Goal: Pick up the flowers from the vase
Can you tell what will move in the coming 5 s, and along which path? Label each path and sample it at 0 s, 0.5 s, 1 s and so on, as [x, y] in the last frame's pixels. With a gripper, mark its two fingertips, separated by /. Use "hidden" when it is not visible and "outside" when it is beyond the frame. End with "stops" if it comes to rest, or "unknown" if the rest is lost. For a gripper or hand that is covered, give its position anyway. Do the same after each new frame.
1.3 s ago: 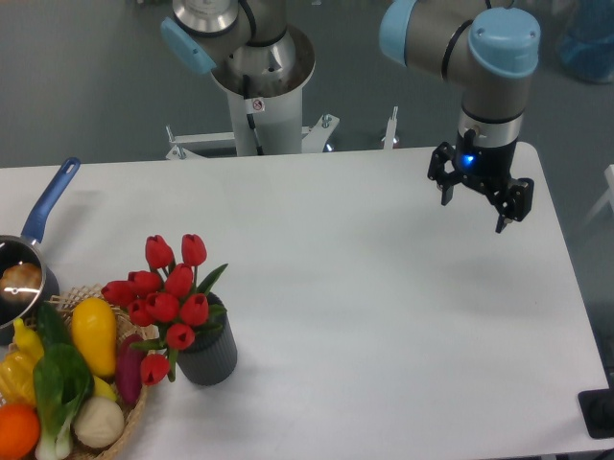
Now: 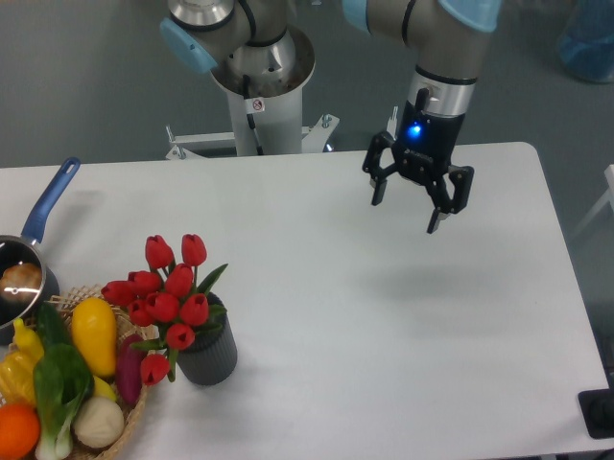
red tulip bouquet: [169, 305] [169, 305] [168, 305] [165, 306] [162, 307] [158, 305] [156, 300] [149, 284] [135, 258] [132, 236] [210, 248]
gripper: [428, 228]/[377, 203] [367, 257]/[317, 223] [274, 314]/[236, 267] [230, 316]/[196, 265] [202, 315]/[171, 262] [179, 294]/[179, 294] [188, 293]/[188, 293] [177, 269]/[177, 269] [162, 242]/[162, 242] [162, 223]/[162, 223] [182, 188]/[182, 188]

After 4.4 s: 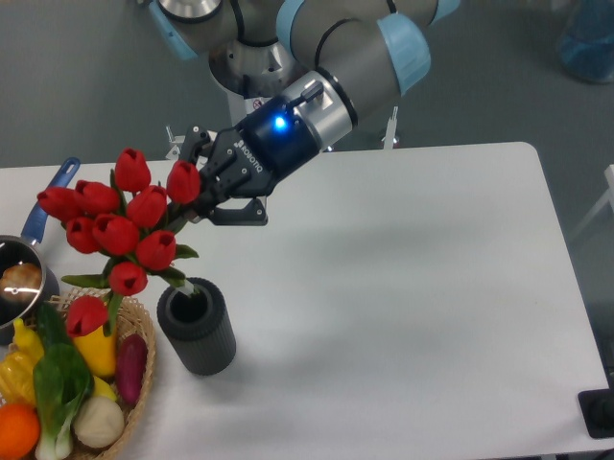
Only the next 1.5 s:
red tulip bouquet: [123, 235] [201, 247] [280, 259] [341, 268]
gripper: [160, 226]/[160, 226] [170, 190]/[170, 190] [304, 218]/[304, 218] [370, 241]/[370, 241]

